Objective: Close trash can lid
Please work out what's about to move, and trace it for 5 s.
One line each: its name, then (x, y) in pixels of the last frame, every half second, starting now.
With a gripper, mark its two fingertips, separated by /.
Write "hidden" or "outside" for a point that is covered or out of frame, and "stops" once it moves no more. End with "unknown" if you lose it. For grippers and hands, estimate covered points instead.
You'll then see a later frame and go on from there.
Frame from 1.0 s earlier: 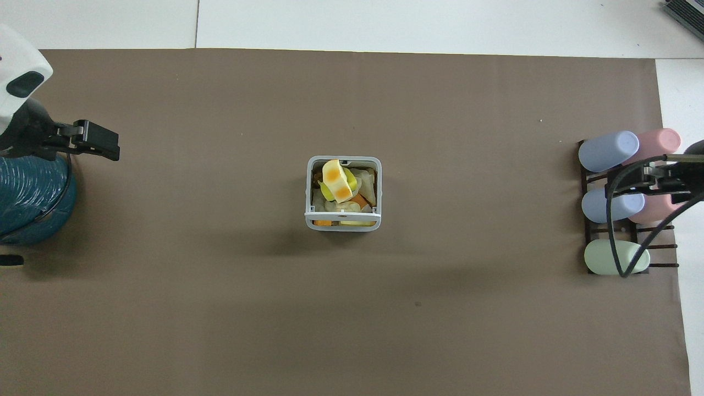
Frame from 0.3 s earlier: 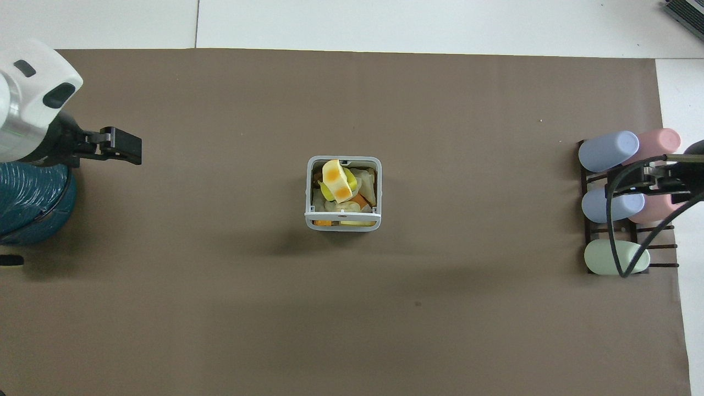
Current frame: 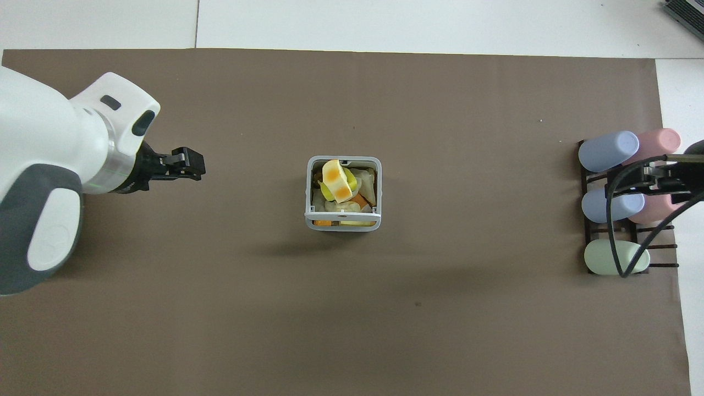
white trash can lid: (343, 218) (343, 218) (343, 217) (344, 203) (344, 194) stops
robot's left gripper: (194, 171)/(144, 181) (270, 223)/(262, 225) (337, 244)/(333, 245) (335, 191)/(332, 193) (333, 164)/(330, 167) (337, 158)/(334, 161) (337, 159)/(334, 162) (337, 160)/(332, 164) (295, 140)/(288, 146) (202, 148)/(193, 152) (118, 161)/(103, 163)

